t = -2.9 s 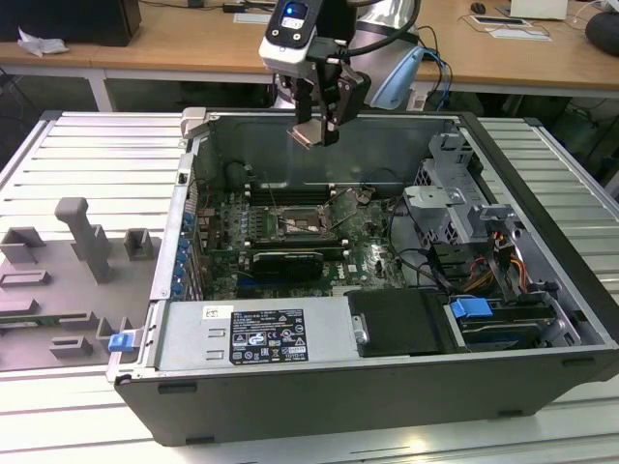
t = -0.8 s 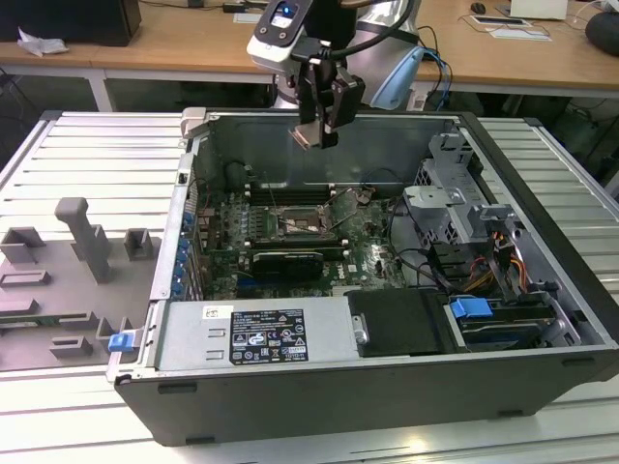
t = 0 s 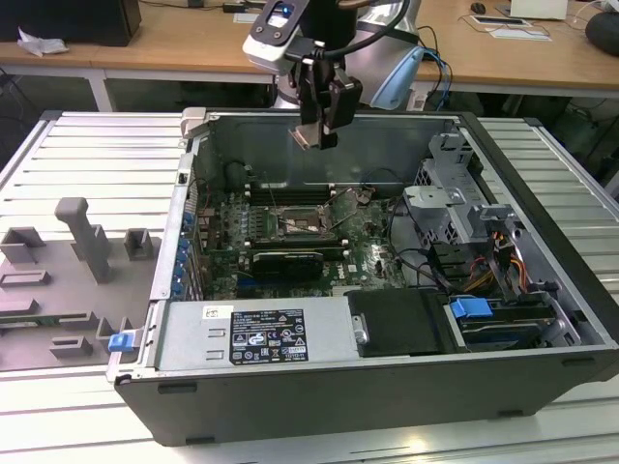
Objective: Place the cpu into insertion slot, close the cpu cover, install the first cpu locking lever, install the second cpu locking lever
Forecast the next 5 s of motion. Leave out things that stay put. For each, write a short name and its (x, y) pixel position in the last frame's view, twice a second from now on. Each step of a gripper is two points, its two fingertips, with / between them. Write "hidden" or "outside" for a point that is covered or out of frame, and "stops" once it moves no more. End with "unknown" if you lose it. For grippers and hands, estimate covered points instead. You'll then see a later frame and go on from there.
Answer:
gripper: (326, 148)/(310, 129) (325, 149)/(310, 129) (325, 149)/(311, 130) (325, 150)/(311, 130) (325, 150)/(312, 130) (325, 151)/(312, 131) (324, 152)/(312, 132) (324, 154)/(312, 134) (323, 157)/(312, 137) stops

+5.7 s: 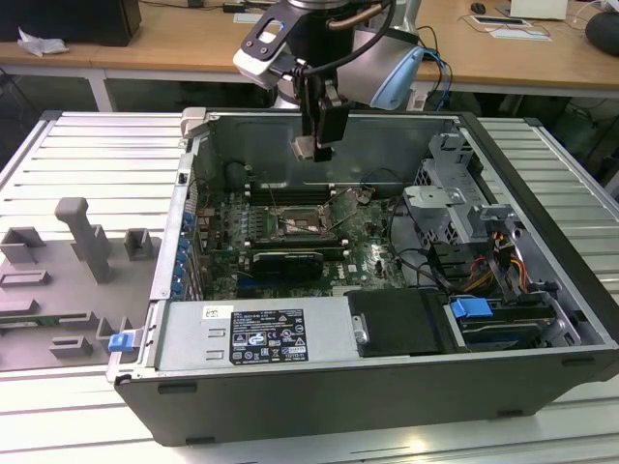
silver CPU chip: (309, 147) (309, 148) (308, 150) (308, 152) (307, 153) (307, 155) (307, 156) (306, 158) stops
gripper: (321, 161)/(311, 141) (321, 162)/(311, 142) (321, 164)/(310, 143) (320, 165)/(310, 145) (320, 167)/(310, 146) (320, 168)/(310, 148) (319, 169)/(309, 149) (319, 171)/(309, 151) stops

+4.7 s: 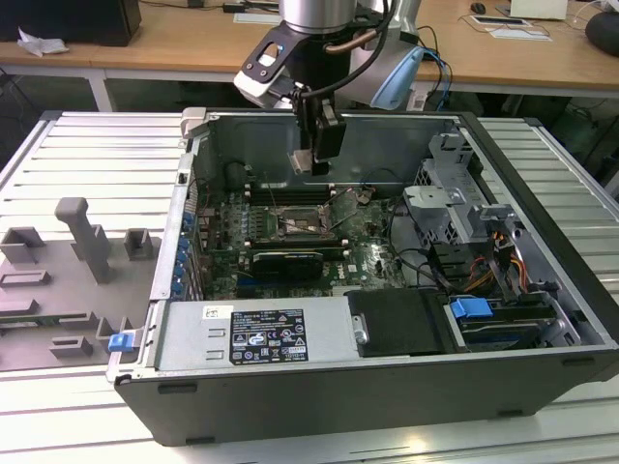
silver CPU chip: (305, 161) (305, 163) (305, 164) (304, 166) (304, 168) (304, 169) (304, 169) (303, 171) (303, 172) stops
gripper: (318, 175)/(309, 154) (318, 176)/(308, 155) (318, 177)/(308, 157) (317, 179)/(307, 159) (317, 180)/(307, 160) (316, 181)/(307, 161) (316, 183)/(307, 162) (316, 183)/(306, 163) (315, 185)/(306, 165) (314, 190)/(305, 169) (314, 191)/(305, 171)

